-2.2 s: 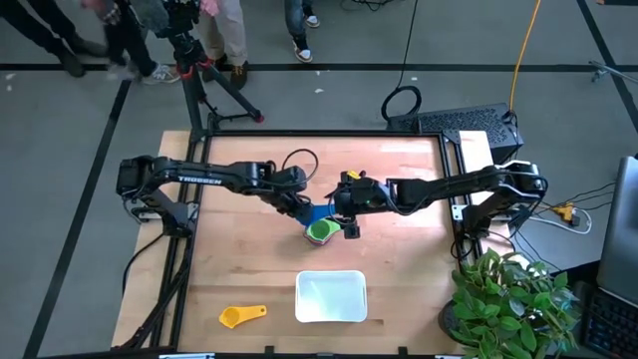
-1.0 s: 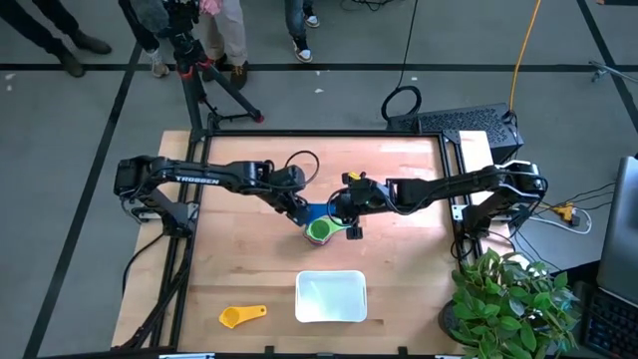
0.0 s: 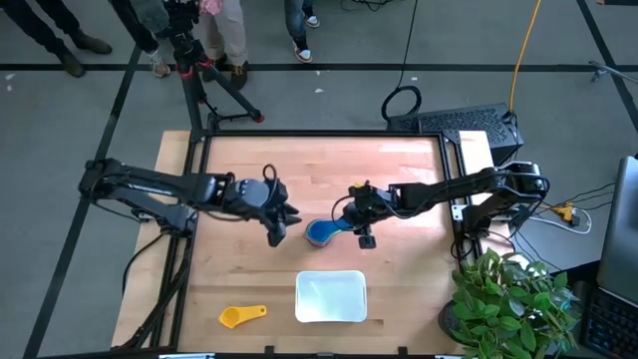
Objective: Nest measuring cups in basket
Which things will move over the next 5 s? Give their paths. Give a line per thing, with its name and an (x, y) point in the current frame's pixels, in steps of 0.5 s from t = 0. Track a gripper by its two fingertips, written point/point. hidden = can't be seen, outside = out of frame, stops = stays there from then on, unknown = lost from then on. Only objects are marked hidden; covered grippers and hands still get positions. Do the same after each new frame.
yellow measuring cup: (240, 315) (240, 315) (240, 315) (241, 315) (241, 315) (242, 314) (265, 265) (302, 223) (325, 225) (329, 230) (330, 230)
robot's left gripper: (299, 211)/(301, 219) (297, 217)/(299, 225) (249, 260)/(250, 268) (234, 293)/(236, 300) (228, 306)/(230, 314) (227, 310)/(227, 311) (252, 258)/(252, 258) (290, 221)/(290, 221) (314, 219)/(314, 219) (316, 226)/(316, 226) (315, 222)/(317, 226)
robot's right gripper: (341, 229)/(340, 221) (341, 235)/(339, 220) (361, 217)/(361, 199) (368, 213)/(368, 196) (368, 212)/(368, 195) (368, 210)/(369, 193) (368, 208)/(369, 191) (368, 201)/(370, 184) stops

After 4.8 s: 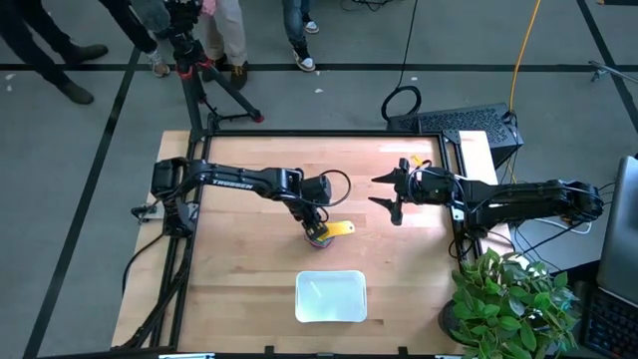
robot's left gripper: (316, 223)/(317, 225) (310, 214)/(312, 218) (291, 202)/(293, 207) (279, 206)/(281, 210) stops
robot's right gripper: (369, 196)/(372, 180) (367, 201)/(369, 184) (359, 224)/(355, 208) (350, 230)/(346, 214) (345, 236)/(342, 220) (345, 233)/(342, 218) (344, 234)/(341, 222) stops

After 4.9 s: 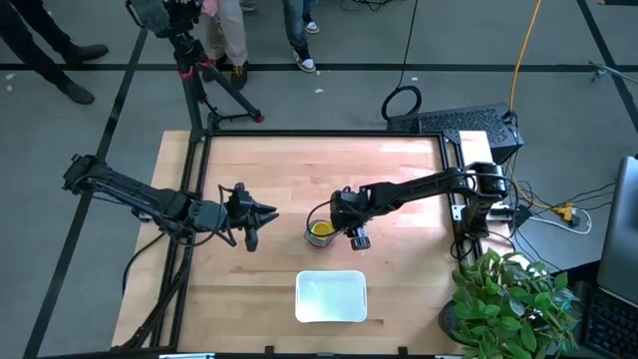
blue measuring cup: (329, 229) (328, 228) (328, 226) (330, 241) (331, 268) (329, 283) (327, 286) stops
yellow measuring cup: (331, 228) (330, 227) (331, 224) (333, 239) (334, 266) (332, 281) (330, 284) stops
green measuring cup: (327, 230) (326, 229) (326, 228) (328, 243) (329, 270) (327, 285) stops
red measuring cup: (325, 232) (324, 231) (324, 229) (327, 244) (327, 271) (325, 287) stops
purple measuring cup: (324, 233) (323, 232) (323, 231) (326, 246) (326, 274) (324, 290) stops
robot's left gripper: (278, 209)/(279, 214) (277, 209)/(279, 214) (277, 209)/(279, 214) (277, 209)/(279, 213) (277, 208)/(279, 213) (277, 208)/(279, 213) (277, 208)/(278, 213) (276, 208)/(278, 213) (276, 210)/(278, 215) (262, 200)/(262, 200) (251, 197)/(251, 197)
robot's right gripper: (343, 233)/(341, 226) (342, 231)/(340, 224) (342, 231)/(341, 224) (348, 247)/(347, 239) (352, 278)/(351, 270) (348, 290)/(346, 282) (347, 291)/(345, 283) (349, 293)/(346, 283) (347, 277)/(344, 266) (377, 189)/(377, 189) (415, 180)/(415, 180)

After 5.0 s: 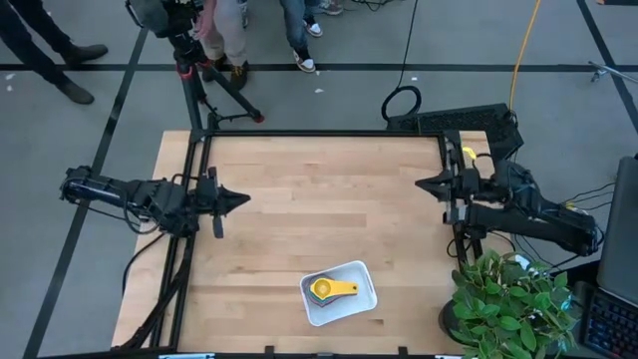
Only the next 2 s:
robot's left gripper: (251, 197)/(251, 197) (255, 209)/(255, 209) stops
robot's right gripper: (415, 180)/(415, 180) (403, 196)/(403, 196) (399, 201)/(399, 201) stops

